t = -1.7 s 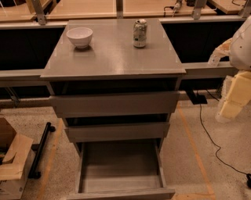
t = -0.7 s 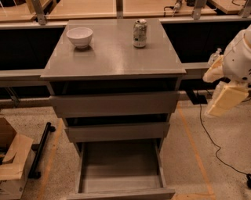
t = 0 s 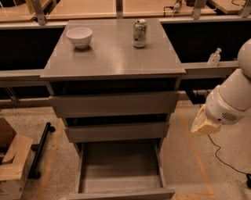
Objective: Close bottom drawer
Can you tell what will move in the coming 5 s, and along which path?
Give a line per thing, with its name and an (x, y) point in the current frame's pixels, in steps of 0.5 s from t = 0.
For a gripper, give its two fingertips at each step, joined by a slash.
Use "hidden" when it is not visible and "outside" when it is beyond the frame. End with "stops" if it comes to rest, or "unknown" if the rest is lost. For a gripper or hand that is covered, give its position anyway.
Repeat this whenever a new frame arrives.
robot gripper with yellow fingers: (195, 133)/(193, 127) (185, 150)/(183, 145) (175, 167)/(173, 163) (168, 180)/(166, 176) (165, 179)/(163, 175) (162, 175)/(160, 171) (159, 176)/(157, 172) (158, 178)/(156, 174) (157, 181)/(155, 177) (157, 192)/(156, 188) (156, 196)/(155, 192)

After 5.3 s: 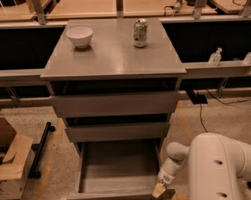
grey bottom drawer: (120, 171) (120, 171) (120, 170) (120, 165) (120, 162) (120, 159) (120, 152) (120, 149) (119, 144) stops
robot gripper with yellow fingers: (155, 197)/(153, 193) (155, 198)/(153, 197) (154, 198)/(152, 198) (153, 197)/(151, 194) (153, 195)/(151, 191) (153, 193)/(150, 190) (152, 186)/(149, 183) (150, 183)/(147, 180) (146, 174)/(143, 171) (146, 173)/(143, 170) (146, 168)/(143, 165)

